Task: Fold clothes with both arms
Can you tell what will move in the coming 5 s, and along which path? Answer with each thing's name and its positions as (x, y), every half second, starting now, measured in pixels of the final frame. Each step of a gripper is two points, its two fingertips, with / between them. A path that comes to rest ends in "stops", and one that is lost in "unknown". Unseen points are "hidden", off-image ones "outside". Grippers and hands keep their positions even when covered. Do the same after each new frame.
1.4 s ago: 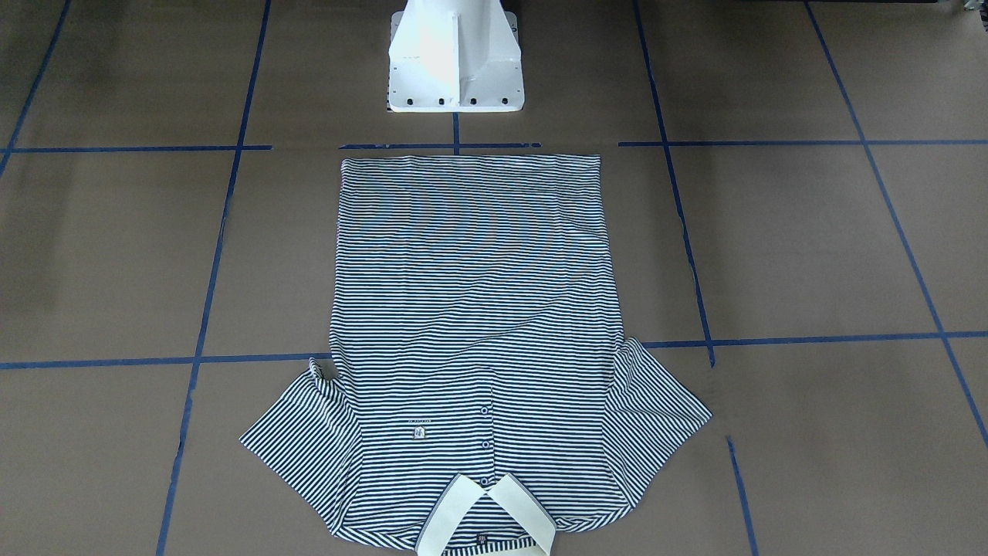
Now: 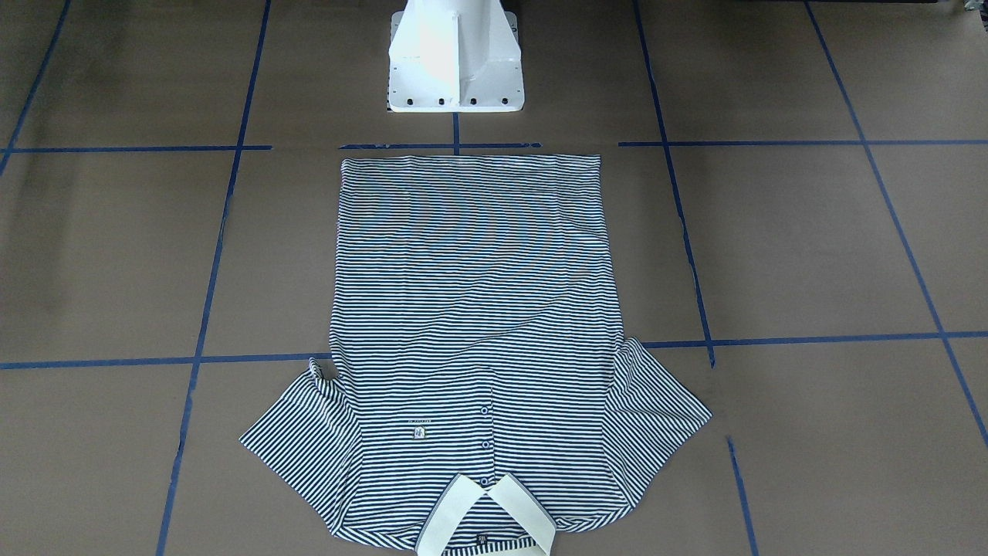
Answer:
robot's left gripper: outside outside outside outside outside outside/(986, 270) stops
robot's right gripper: outside outside outside outside (17, 354)/outside (169, 393)/(103, 400) (235, 418)/(181, 423) (253, 427)/(208, 431) (260, 428)/(220, 430) (264, 435)/(225, 437) (264, 439)/(227, 441)

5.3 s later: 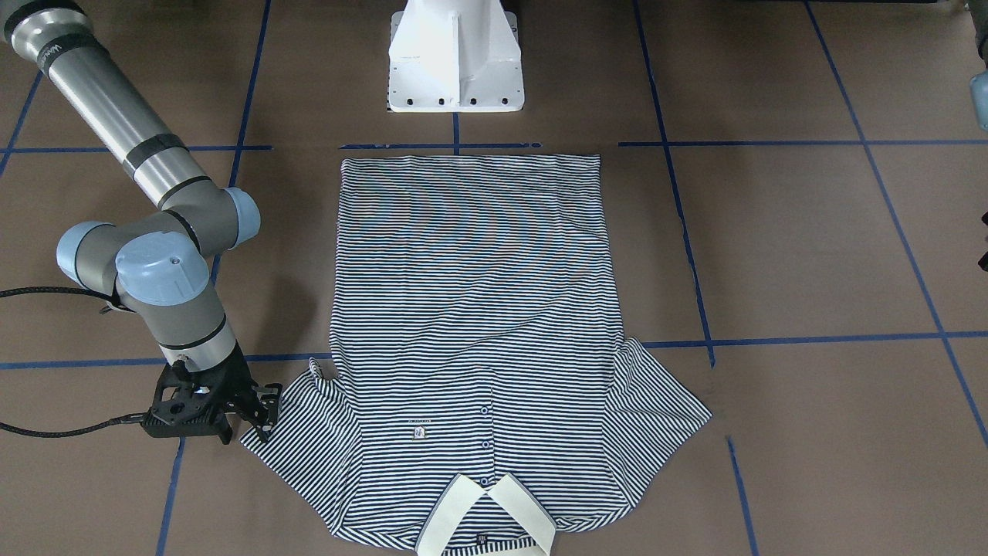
robot's left gripper: outside/(985, 269) outside/(985, 269) outside/(985, 269) outside/(985, 269) outside/(985, 270) outside/(982, 271) (975, 346)/(899, 309) (840, 408)/(775, 386) (784, 437)/(728, 431) (727, 420)/(683, 420) (720, 417)/(679, 417)
robot's right gripper: (266, 438)/(231, 440) (261, 438)/(241, 439) (260, 441)/(258, 441) (324, 431)/(322, 431) (390, 430)/(389, 430) (416, 424)/(397, 420) (397, 427)/(327, 431) (224, 429)/(144, 445) (178, 427)/(97, 445) (174, 424)/(93, 441) (171, 423)/(90, 440)

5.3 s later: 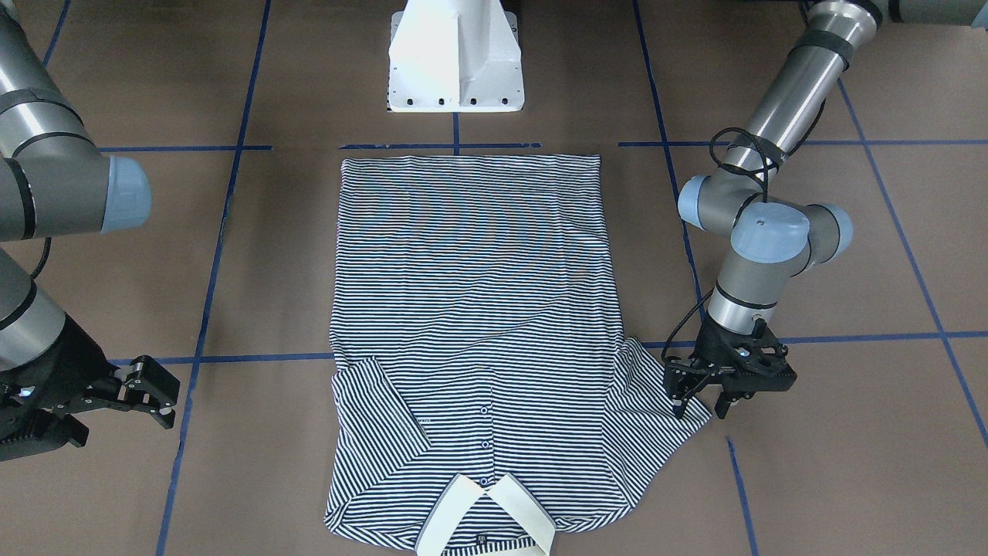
robot's left gripper: (717, 417)/(678, 416) (711, 415)/(677, 414) (695, 416)/(690, 415) (670, 417)/(669, 417) (604, 415)/(603, 415) (548, 416)/(545, 416) (555, 398)/(510, 392) (597, 328)/(538, 312) (615, 238)/(564, 223) (617, 181)/(574, 174) (614, 173)/(582, 170)
robot's right gripper: (170, 422)/(89, 439) (168, 420)/(88, 437) (169, 419)/(88, 436) (169, 419)/(89, 436) (169, 419)/(89, 436) (172, 418)/(92, 434) (197, 405)/(120, 420) (323, 292)/(261, 300) (384, 172)/(332, 177) (391, 155)/(341, 158) (392, 155)/(341, 158)

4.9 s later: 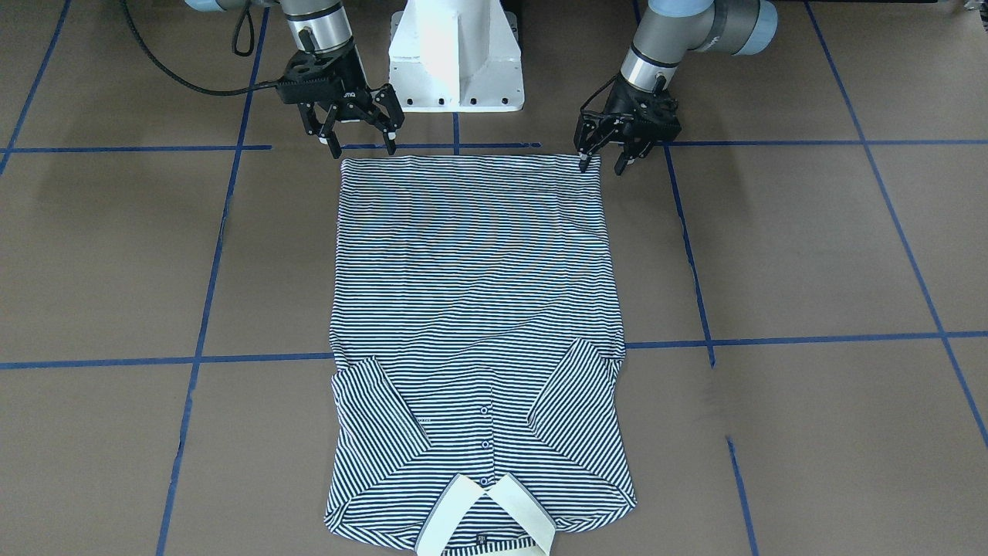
robot's left gripper: (615, 174)/(582, 171) (604, 167)/(582, 165) (599, 164)/(579, 162) (599, 164)/(580, 163) (600, 164)/(582, 164) (599, 165)/(584, 164) (596, 164)/(588, 164) (589, 161)/(589, 161) (580, 152)/(579, 152) stops
robot's right gripper: (392, 155)/(341, 158) (391, 155)/(341, 158) (391, 155)/(341, 159) (391, 155)/(341, 159) (392, 154)/(341, 158) (392, 154)/(341, 158) (392, 154)/(341, 158) (388, 161)/(349, 162) (365, 176)/(337, 174) stops

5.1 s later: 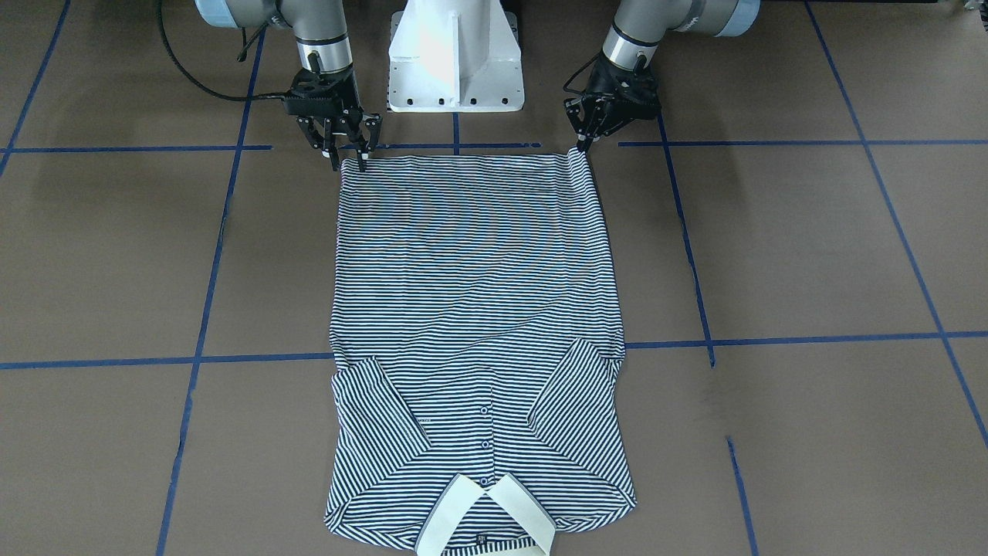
striped polo shirt: (479, 358) (479, 358) (479, 358) (479, 358) (479, 358) (479, 358) (473, 336) (461, 294) (453, 265) (455, 294) (457, 323)
robot's left gripper: (580, 153)/(579, 153) (580, 153)/(579, 153) (580, 153)/(579, 153) (578, 151)/(577, 150) (577, 150)/(577, 150) (578, 151)/(577, 151) (577, 151)/(576, 150) (568, 127)/(568, 127) (553, 39)/(552, 39) (583, 113)/(582, 113) (620, 225)/(619, 225)
robot's right gripper: (364, 172)/(339, 171) (362, 172)/(341, 171) (351, 172)/(351, 172) (341, 162)/(341, 162) (359, 165)/(331, 162) (360, 167)/(337, 166) (350, 168)/(348, 167) (328, 134)/(327, 134) (287, 62)/(286, 62) (290, 125)/(289, 124) (270, 232)/(269, 232)

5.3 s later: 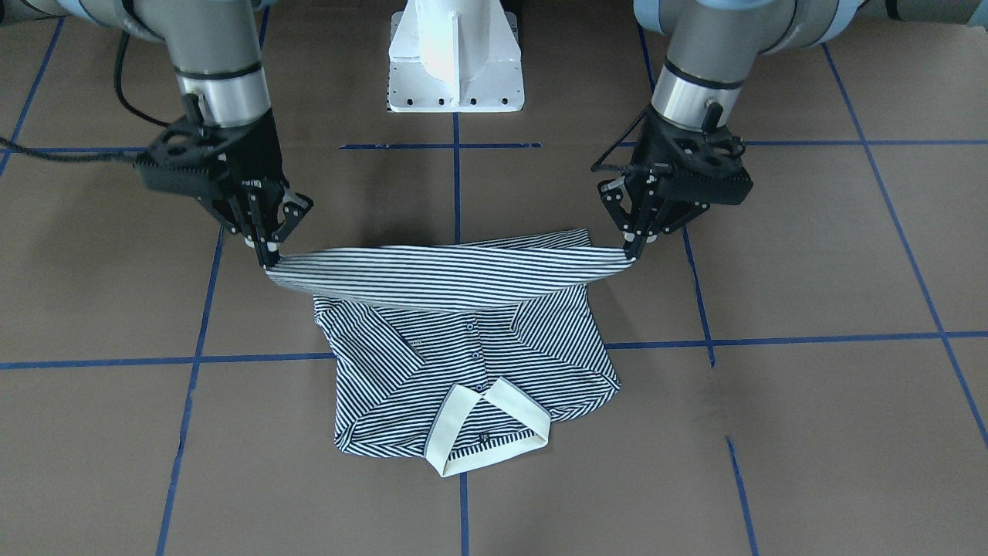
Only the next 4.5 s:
robot's left gripper: (638, 290)/(637, 290) (647, 359)/(646, 359) (643, 378)/(642, 378) (650, 350)/(613, 346) (622, 275)/(571, 265) (590, 252)/(562, 248) (590, 250)/(562, 246) (587, 249)/(560, 245) (584, 249)/(562, 247) (577, 245)/(576, 245)
robot's right gripper: (281, 324)/(280, 324) (316, 407)/(315, 407) (318, 421)/(314, 420) (336, 417)/(288, 414) (302, 406)/(233, 410) (296, 405)/(227, 410) (294, 405)/(226, 410) stops

